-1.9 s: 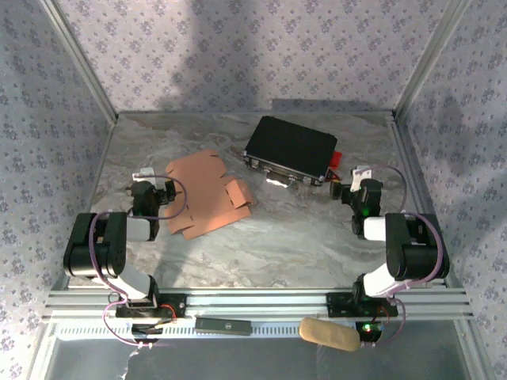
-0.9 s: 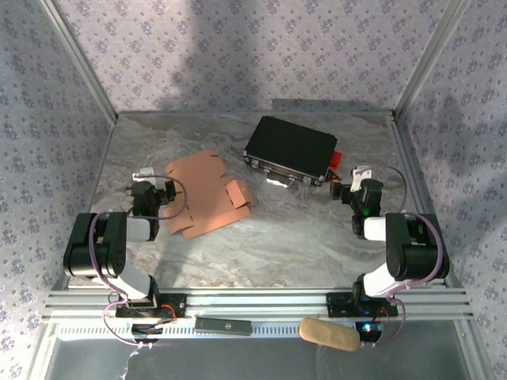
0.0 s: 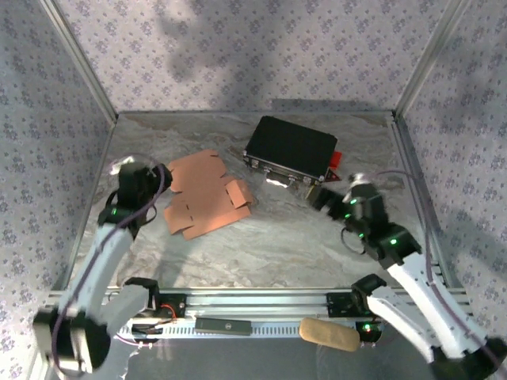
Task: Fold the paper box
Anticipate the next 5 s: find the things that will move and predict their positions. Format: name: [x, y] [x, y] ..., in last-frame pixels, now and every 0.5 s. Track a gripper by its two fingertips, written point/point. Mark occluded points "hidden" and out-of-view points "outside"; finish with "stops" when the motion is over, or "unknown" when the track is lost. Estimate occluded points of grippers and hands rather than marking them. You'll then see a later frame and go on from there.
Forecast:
brown cardboard box: [206, 195] [212, 196] [217, 197] [217, 199] [221, 201] [235, 204] [240, 206] [240, 207] [240, 206] [238, 204] [235, 190]
robot's left gripper: [141, 185]/[162, 171] [161, 211]/[175, 201] [186, 226]/[198, 218] [178, 217]/[188, 210] [194, 217]/[203, 212] [218, 229]/[227, 224] [217, 229]/[226, 224] [218, 229]/[226, 225] [218, 229]/[226, 226] [217, 228]/[225, 224] [210, 224]/[225, 224]
robot's right gripper: [313, 191]/[337, 201] [249, 236]/[278, 234] [262, 208]/[285, 218] [240, 215]/[258, 227] [234, 214]/[248, 227] [242, 220]/[256, 232] [240, 233]/[253, 245] [236, 237]/[247, 248] [233, 235]/[243, 245] [238, 239]/[239, 241] [236, 225]/[236, 225]

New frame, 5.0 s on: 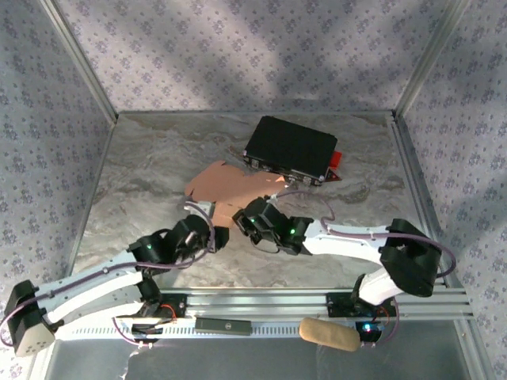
brown cardboard box: [234, 188] [241, 184] [246, 184] [251, 184] [253, 184] [253, 184] [253, 184] [285, 180] [280, 204] [268, 217] [262, 220]
robot's left gripper: [211, 226]/[226, 229] [213, 214]/[229, 225] [225, 212]/[236, 220] [236, 210]/[236, 211] [233, 207]/[233, 207] [234, 207]/[234, 207] [233, 207]/[233, 207] [195, 184]/[212, 190] [177, 191]/[193, 190] [183, 215]/[193, 214] [197, 225]/[205, 224]
robot's right gripper: [235, 218]/[236, 218] [244, 210]/[244, 211] [246, 210]/[246, 211] [245, 197]/[255, 209] [287, 177]/[296, 196] [279, 176]/[284, 189] [277, 179]/[278, 180] [298, 173]/[298, 173] [275, 174]/[276, 174] [255, 183]/[255, 183] [249, 191]/[249, 192]

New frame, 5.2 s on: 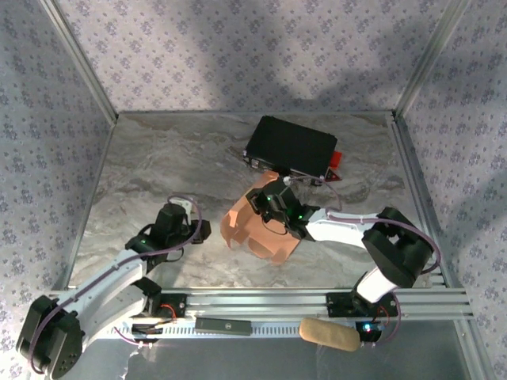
brown cardboard box: [261, 220] [258, 216] [246, 208] [250, 210] [256, 213] [261, 215] stops
robot's left gripper: [202, 226]/[209, 226] [205, 226]/[212, 226] [180, 223]/[189, 221] [198, 210]/[203, 209] [215, 211]/[220, 212] [217, 211]/[222, 213] [209, 216]/[223, 221] [217, 218]/[227, 222] [227, 215]/[235, 220] [230, 210]/[240, 216] [232, 209]/[242, 215]
robot's right gripper: [248, 195]/[248, 196] [246, 193]/[246, 194] [237, 187]/[237, 187] [247, 191]/[247, 191] stops

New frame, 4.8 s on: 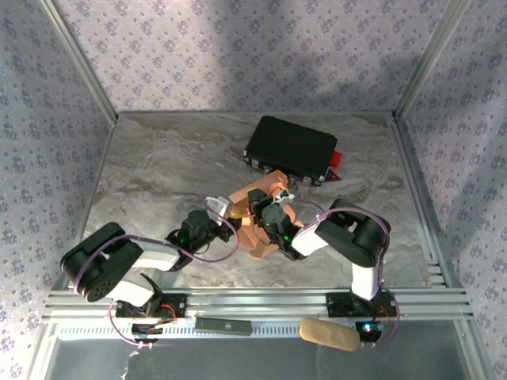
brown cardboard box: [261, 214] [261, 213] [263, 212] [263, 213] [258, 217] [241, 213] [234, 223] stops
robot's left gripper: [232, 210]/[241, 215] [229, 209]/[240, 214] [233, 208]/[239, 210] [235, 207]/[237, 207] [234, 203]/[234, 203] [212, 194]/[212, 194] [208, 206]/[208, 206] stops
robot's right gripper: [250, 189]/[250, 190] [249, 189]/[249, 190] [252, 188]/[252, 188] [254, 187]/[254, 188] [252, 185]/[253, 199] [290, 171]/[300, 181] [258, 178]/[272, 185] [248, 180]/[263, 189] [245, 181]/[256, 191] [253, 187]/[265, 200] [257, 213]/[270, 223]

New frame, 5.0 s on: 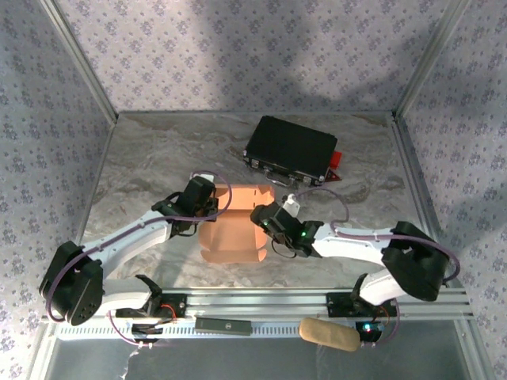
brown cardboard box: [235, 222] [235, 222] [232, 212] [239, 199] [241, 200] [241, 201] [242, 203] stops
robot's left gripper: [209, 204]/[209, 204] [209, 204]/[209, 204] [207, 200]/[207, 200] [213, 178]/[213, 178] [219, 180]/[219, 180] [221, 181]/[221, 181] [223, 183]/[223, 183] stops
robot's right gripper: [257, 213]/[270, 223] [251, 202]/[263, 210] [238, 196]/[251, 204] [305, 167]/[311, 170] [289, 180]/[293, 180] [279, 185]/[283, 184] [272, 182]/[276, 180] [266, 183]/[271, 181] stops

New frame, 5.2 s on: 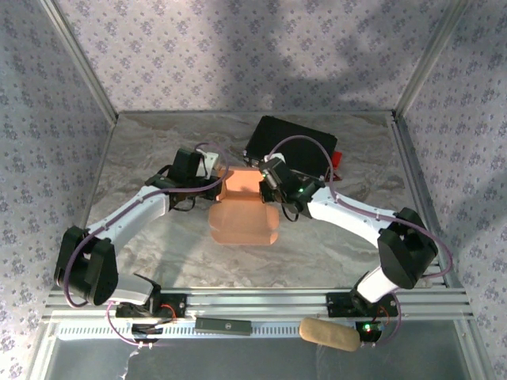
robot's right gripper: [267, 185]/[269, 185] [269, 186]/[269, 185] [268, 191]/[272, 191] [270, 193]/[275, 193] [267, 192]/[268, 192] [264, 196]/[268, 195] [266, 195]/[269, 195] [266, 191]/[270, 191] [269, 190]/[270, 190] [263, 180]/[277, 179] [268, 176]/[275, 176]

